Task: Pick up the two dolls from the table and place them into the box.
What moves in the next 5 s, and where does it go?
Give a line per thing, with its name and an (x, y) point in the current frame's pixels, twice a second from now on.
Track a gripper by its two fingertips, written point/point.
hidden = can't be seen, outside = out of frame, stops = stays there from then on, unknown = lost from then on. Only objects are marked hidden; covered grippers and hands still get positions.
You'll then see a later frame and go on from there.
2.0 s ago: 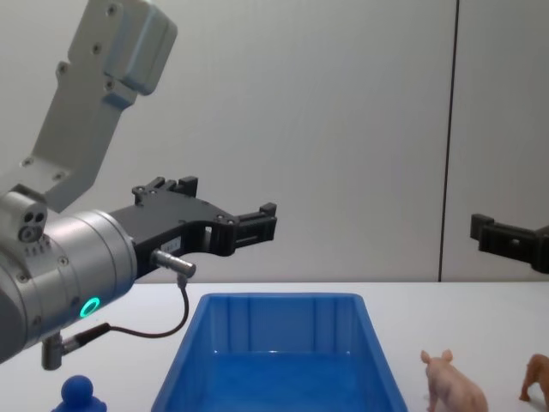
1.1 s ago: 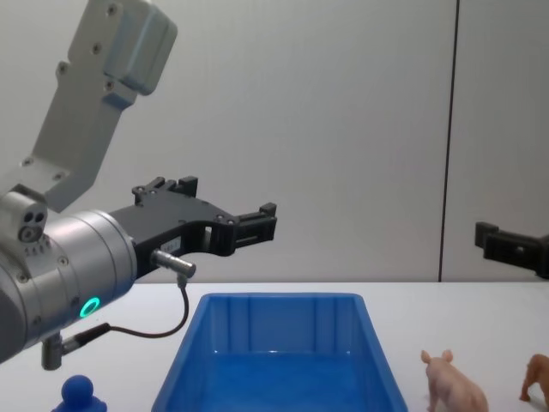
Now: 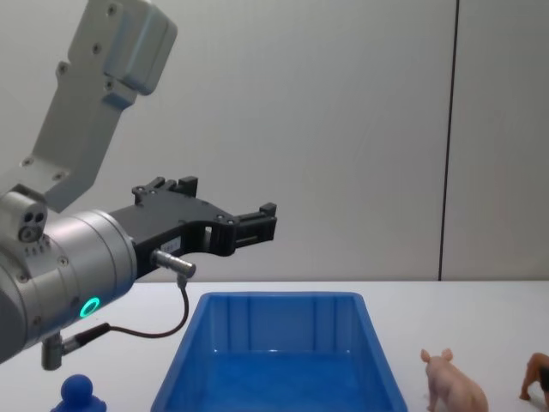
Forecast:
brown toy lion: (547, 381) (546, 379) (545, 376) (522, 292) (442, 230) (345, 267) (309, 410) (316, 410) stops
right gripper: (543, 378)/(547, 362) (541, 381)/(547, 368) (539, 384)/(547, 374) (508, 298)/(534, 288) (431, 238)/(455, 227) (335, 253)/(367, 242) (292, 273)/(343, 253) (346, 276)/(400, 255) (412, 307)/(466, 287) (447, 365)/(500, 343) (454, 391)/(495, 374)

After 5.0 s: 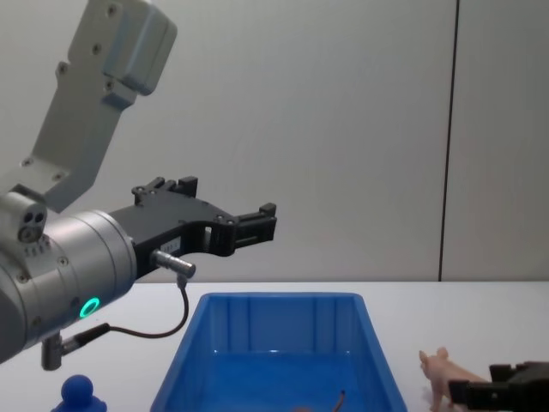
pink toy pig: (455, 384) (457, 382) (447, 331) (403, 253) (320, 271) (248, 371) (253, 379) stops
left gripper: (190, 185)/(269, 212) (190, 185)/(269, 212) (190, 185)/(269, 212) (190, 185)/(269, 212) (190, 185)/(269, 212) (190, 185)/(269, 212) (190, 185)/(269, 212) (172, 192)/(252, 221) (103, 239)/(186, 265) (55, 299)/(139, 322) (38, 357)/(120, 379)
right gripper: (454, 391)/(495, 374) (457, 395)/(485, 382) (446, 344)/(472, 333) (401, 263)/(426, 253) (332, 257)/(362, 245) (323, 278)/(366, 260) (376, 286)/(423, 263) (419, 285)/(465, 262) (430, 285)/(477, 262) (437, 285)/(483, 262) (438, 284)/(484, 261)

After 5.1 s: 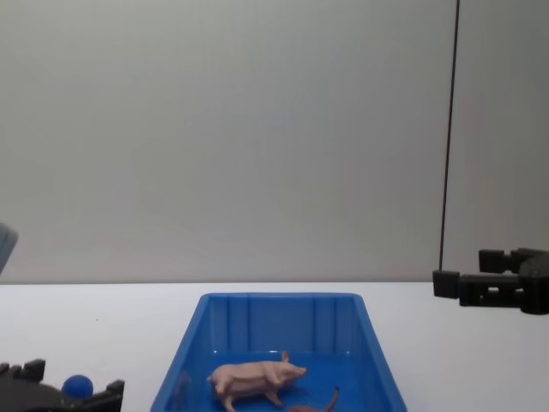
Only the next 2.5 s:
blue rubber duck: (79, 402) (79, 402) (79, 396) (97, 351) (181, 296) (276, 359)
left gripper: (36, 368)/(118, 390) (42, 394)/(117, 410) (59, 394)/(108, 406) (79, 351)/(122, 364) (161, 277)/(203, 292) (235, 240)/(293, 265)

